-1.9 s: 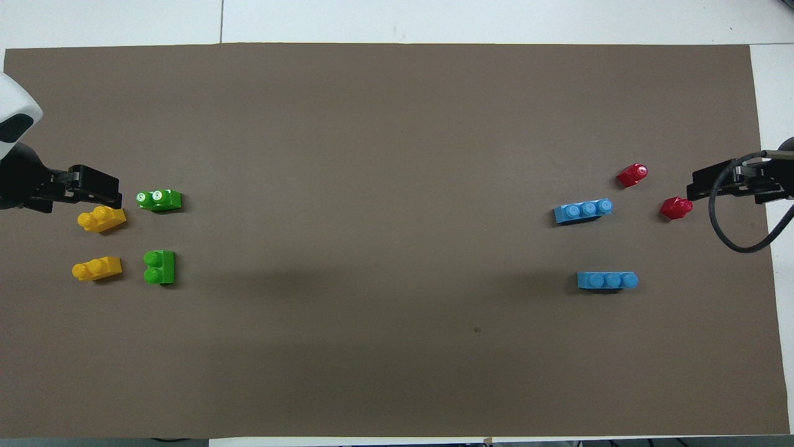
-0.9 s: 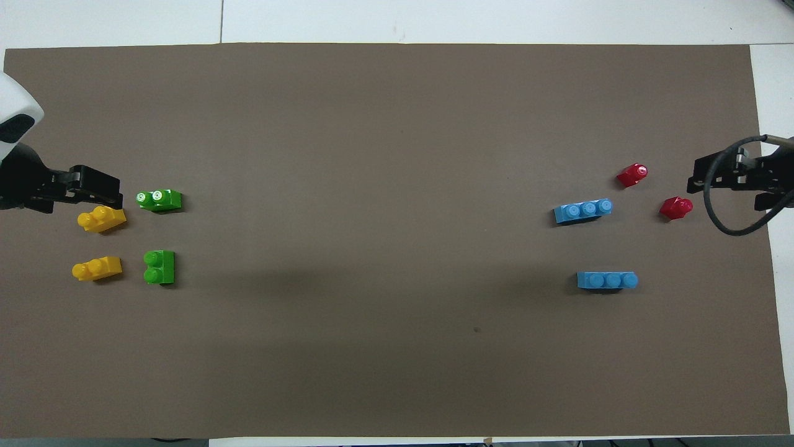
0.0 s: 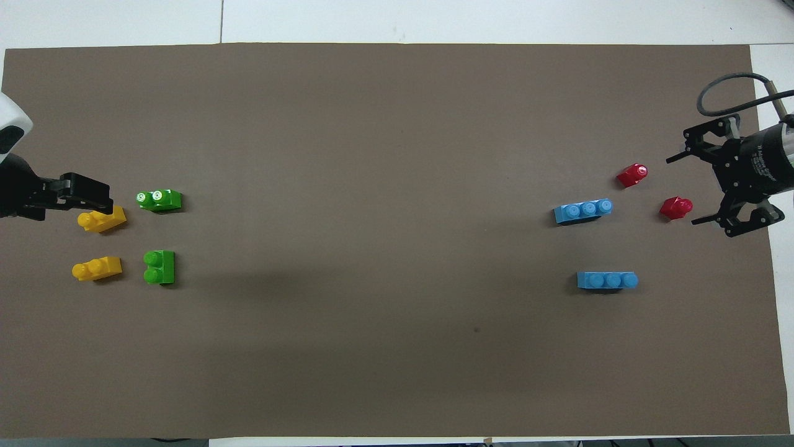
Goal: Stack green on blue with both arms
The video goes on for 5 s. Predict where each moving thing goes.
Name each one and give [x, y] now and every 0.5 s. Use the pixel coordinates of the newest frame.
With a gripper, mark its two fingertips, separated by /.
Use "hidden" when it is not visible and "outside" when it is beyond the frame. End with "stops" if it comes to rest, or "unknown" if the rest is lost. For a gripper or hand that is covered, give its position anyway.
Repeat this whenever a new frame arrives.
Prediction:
blue three-stud brick: [583, 211] [583, 211] [583, 211] [583, 211] [583, 211] [583, 211] [583, 211] [582, 209] [577, 200] [521, 173] [432, 181]
robot's left gripper: [106, 207]/[41, 213] [120, 219]/[62, 227] [123, 242]/[68, 251] [138, 248]/[86, 256] [149, 250]/[98, 257] [163, 249]/[116, 256] [174, 253]/[128, 259] [179, 257]/[134, 263] [181, 257]/[137, 263] [171, 259]/[155, 262] [160, 242]/[143, 248]
robot's right gripper: [697, 218]/[672, 162] [668, 210]/[653, 159] [644, 213]/[628, 166] [631, 219]/[615, 175] [619, 219]/[605, 176] [611, 222]/[597, 181] [604, 225]/[590, 184] [594, 217]/[587, 193] [590, 209]/[586, 194] [534, 177]/[532, 160] [440, 193]/[439, 176]

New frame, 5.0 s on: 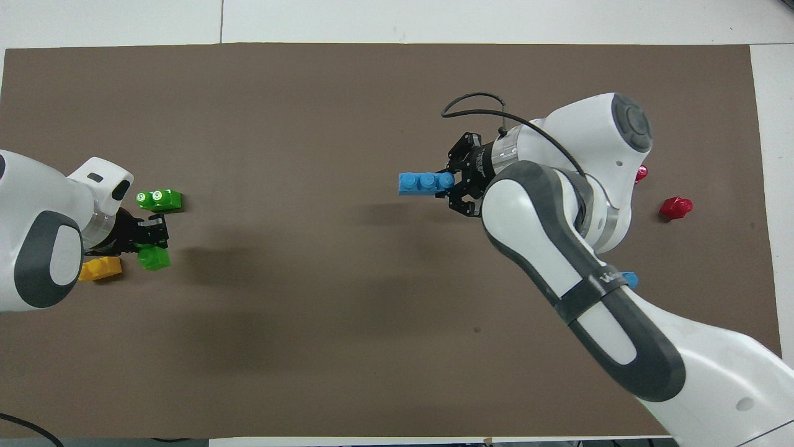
green two-stud brick: [151, 253] [183, 237] [216, 222] [259, 213] [287, 206] [349, 212] [377, 209] [386, 221] [388, 224] stops
blue three-stud brick: [426, 183] [409, 204] [395, 225] [396, 230] stops
robot's left gripper: [159, 241]/[143, 247] [170, 223]/[155, 236] [218, 208]/[210, 225] [251, 203]/[249, 221] [289, 200]/[292, 217] [351, 209]/[356, 225] [367, 203]/[372, 218] [375, 215]/[380, 231] [379, 221]/[382, 236] stops
robot's right gripper: [436, 195]/[435, 178] [408, 223]/[408, 207] [406, 233]/[406, 217] stops

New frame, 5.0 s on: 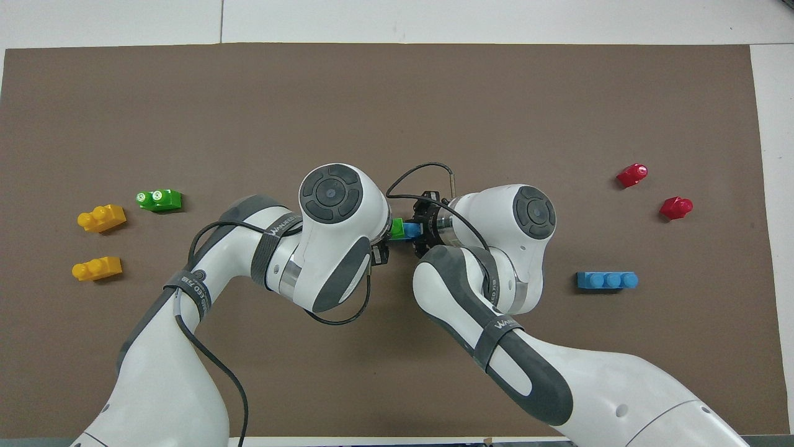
robot's left gripper: [379, 222]/[381, 238] [379, 222]/[382, 238] [380, 222]/[382, 238] [369, 212]/[374, 246] [318, 176]/[328, 222] [244, 175]/[240, 228] [125, 179]/[98, 232] [95, 191]/[39, 223] [135, 199]/[76, 223] [144, 208]/[84, 226] [118, 216]/[54, 229]
robot's right gripper: [409, 238]/[409, 223] [409, 238]/[409, 222] [409, 238]/[409, 222] [409, 238]/[409, 222] [420, 241]/[420, 208] [440, 233]/[441, 190] [491, 212]/[483, 166] [583, 190]/[550, 152] [671, 175]/[614, 162] [720, 199]/[656, 196] [736, 198]/[669, 198]

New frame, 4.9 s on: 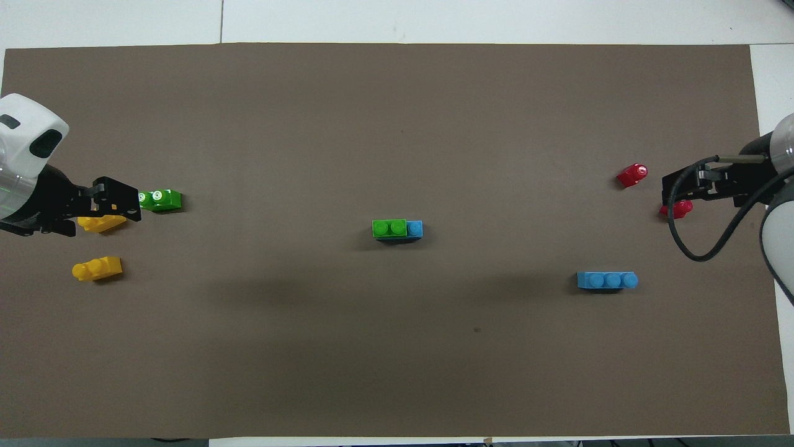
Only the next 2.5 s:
robot's left gripper: [126, 216]/[63, 230] [117, 219]/[53, 231] [112, 223]/[48, 232] [122, 209]/[57, 212] [134, 205]/[69, 207] [136, 202]/[71, 205]

